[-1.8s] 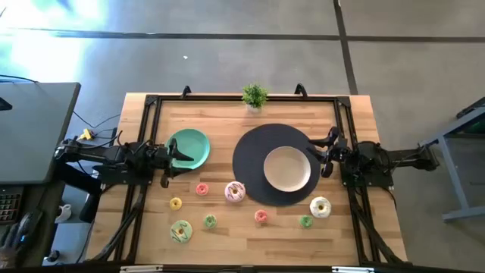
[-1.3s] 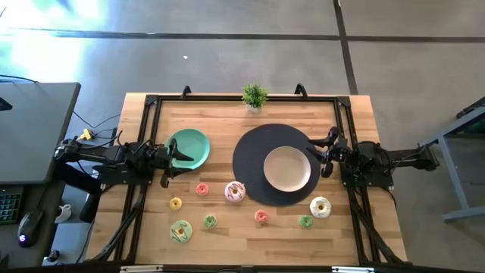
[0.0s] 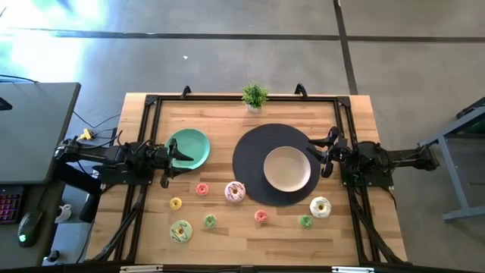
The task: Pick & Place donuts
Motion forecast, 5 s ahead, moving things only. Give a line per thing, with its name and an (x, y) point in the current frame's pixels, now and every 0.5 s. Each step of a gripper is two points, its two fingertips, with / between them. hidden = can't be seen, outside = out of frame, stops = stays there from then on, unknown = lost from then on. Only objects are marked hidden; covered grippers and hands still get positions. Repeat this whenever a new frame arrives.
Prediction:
large white sprinkled donut: (321, 207) (321, 207) (321, 207) (321, 207) (321, 207) (321, 207) (321, 207) (321, 207) (321, 207) (314, 197) (288, 161)
robot's left gripper: (194, 161)/(192, 170) (194, 161)/(192, 169) (194, 160)/(192, 167) (187, 159)/(184, 167) (192, 156)/(192, 164) (201, 155)/(201, 164) (202, 148)/(202, 156) stops
robot's right gripper: (306, 148)/(307, 141) (306, 148)/(307, 141) (306, 148)/(307, 141) (307, 146)/(309, 140) (307, 152)/(308, 145) (314, 149)/(313, 141) (310, 185)/(311, 179) (325, 203)/(327, 197) (321, 205)/(324, 197) (315, 203)/(315, 202) (291, 153)/(291, 152)

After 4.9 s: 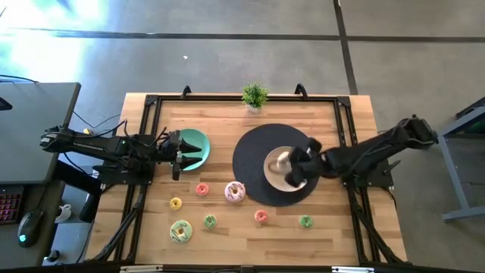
large pink striped donut: (235, 192) (235, 192) (235, 192) (235, 192) (235, 192) (235, 192) (235, 192) (234, 194) (234, 195) (249, 183) (275, 163)
robot's right gripper: (290, 157)/(290, 157) (296, 160)/(297, 159) (292, 161)/(296, 156) (294, 164)/(297, 158) (286, 159)/(290, 153) (243, 178)/(244, 170) (237, 187)/(238, 179) (234, 189)/(234, 181) (237, 193)/(237, 186) (234, 188)/(234, 188) (280, 155)/(280, 155)

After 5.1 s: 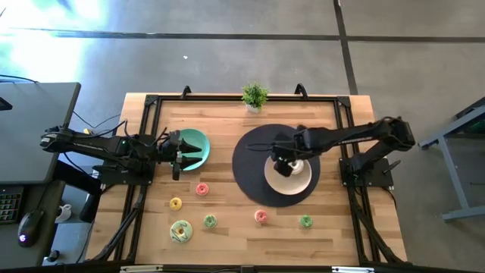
large green striped donut: (181, 231) (181, 231) (181, 231) (181, 231) (181, 231) (181, 231) (181, 231) (181, 231) (190, 229) (209, 217) (220, 207)
robot's left gripper: (202, 151)/(202, 159) (201, 151)/(202, 160) (201, 152)/(202, 160) (201, 151)/(202, 160) (199, 166)/(196, 176) (187, 206)/(185, 211) (182, 215)/(180, 225) (181, 215)/(179, 226) (187, 223)/(187, 224) (212, 209)/(212, 209) (218, 198)/(218, 198)
robot's right gripper: (287, 151)/(287, 151) (284, 164)/(285, 163) (279, 166)/(281, 161) (250, 171)/(251, 164) (234, 183)/(234, 176) (235, 181)/(235, 174) (236, 182)/(235, 174) (237, 186)/(235, 178) (239, 207)/(234, 203) (235, 207)/(232, 202) (237, 200)/(233, 198)

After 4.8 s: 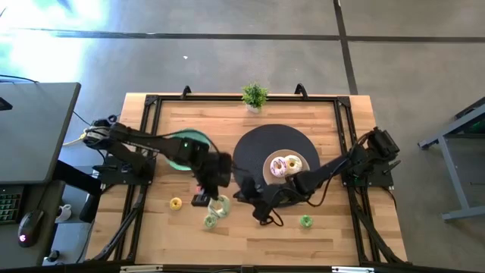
large white sprinkled donut: (293, 165) (293, 165) (293, 165) (293, 165) (293, 165) (293, 165) (293, 165) (293, 162) (295, 155) (298, 150) (299, 148)
large green striped donut: (219, 207) (221, 206) (221, 209) (221, 211) (228, 206) (239, 195) (265, 183) (296, 172) stops
beige bowl: (286, 172) (286, 172) (286, 172) (286, 172) (286, 172) (286, 172) (286, 172) (286, 169) (288, 161) (292, 156) (293, 154)
robot's left gripper: (217, 198)/(217, 199) (220, 198)/(220, 198) (217, 201)/(217, 201) (221, 202)/(221, 202) (224, 202)/(224, 202) (232, 191)/(229, 196) (233, 174)/(229, 184) (235, 165)/(230, 176) stops
robot's right gripper: (237, 201)/(234, 197) (233, 198)/(230, 195) (230, 199)/(228, 196) (231, 211)/(228, 208) (230, 210)/(228, 208) (234, 199)/(233, 198) (263, 181)/(263, 180) (294, 173)/(294, 173) (301, 170)/(301, 168) (301, 174)/(301, 168) (293, 183)/(293, 174)

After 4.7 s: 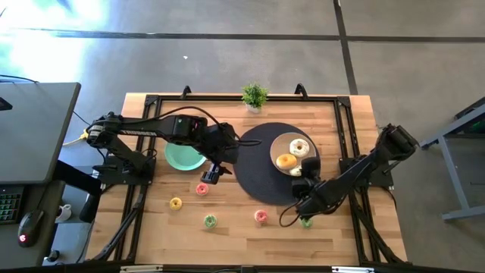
small green donut: (305, 221) hidden hidden hidden hidden (248, 166) (216, 150) (202, 148) (197, 152) (196, 156) (196, 157)
robot's left gripper: (235, 162)/(231, 173) (225, 162)/(221, 172) (203, 156)/(199, 167) (203, 158)/(202, 169) (202, 156)/(201, 167) (199, 157)/(199, 167) (191, 140)/(193, 151) (178, 138)/(180, 148) (179, 147)/(180, 157) (187, 171)/(185, 179) (184, 178)/(185, 186)
robot's right gripper: (301, 176)/(300, 168) (289, 193)/(289, 183) (279, 216)/(279, 206) (310, 224)/(311, 214) (306, 223)/(307, 215) (259, 191)/(259, 190) (220, 143)/(221, 143) (200, 145)/(200, 144) (199, 147)/(201, 141) (222, 168)/(221, 161) (249, 203)/(248, 195)

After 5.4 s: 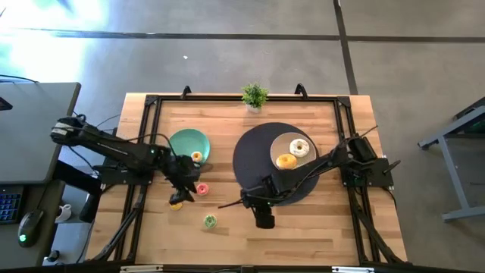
small pink donut: (202, 189) (202, 189) (200, 186) (197, 181) (187, 157) (185, 145) (187, 143) stops
small coral donut: hidden (261, 217) (260, 218) (259, 220) (258, 220) (258, 220) (258, 220) (258, 220) (258, 220) (254, 215) (249, 208)
robot's left gripper: (196, 193)/(194, 201) (202, 184)/(201, 194) (201, 184)/(201, 192) (201, 187)/(201, 188) (183, 154)/(184, 155) (186, 145)/(187, 146) (190, 144)/(191, 145) (187, 143)/(193, 149) (188, 145)/(194, 152) (187, 135)/(193, 142) (188, 126)/(195, 133)
robot's right gripper: (258, 212)/(258, 206) (263, 211)/(262, 204) (265, 210)/(264, 204) (258, 215)/(257, 209) (254, 215)/(254, 209) (254, 217)/(253, 210) (254, 217)/(253, 210) (257, 222)/(257, 215) (257, 217)/(257, 211) (258, 218)/(258, 216) (232, 176)/(232, 176)

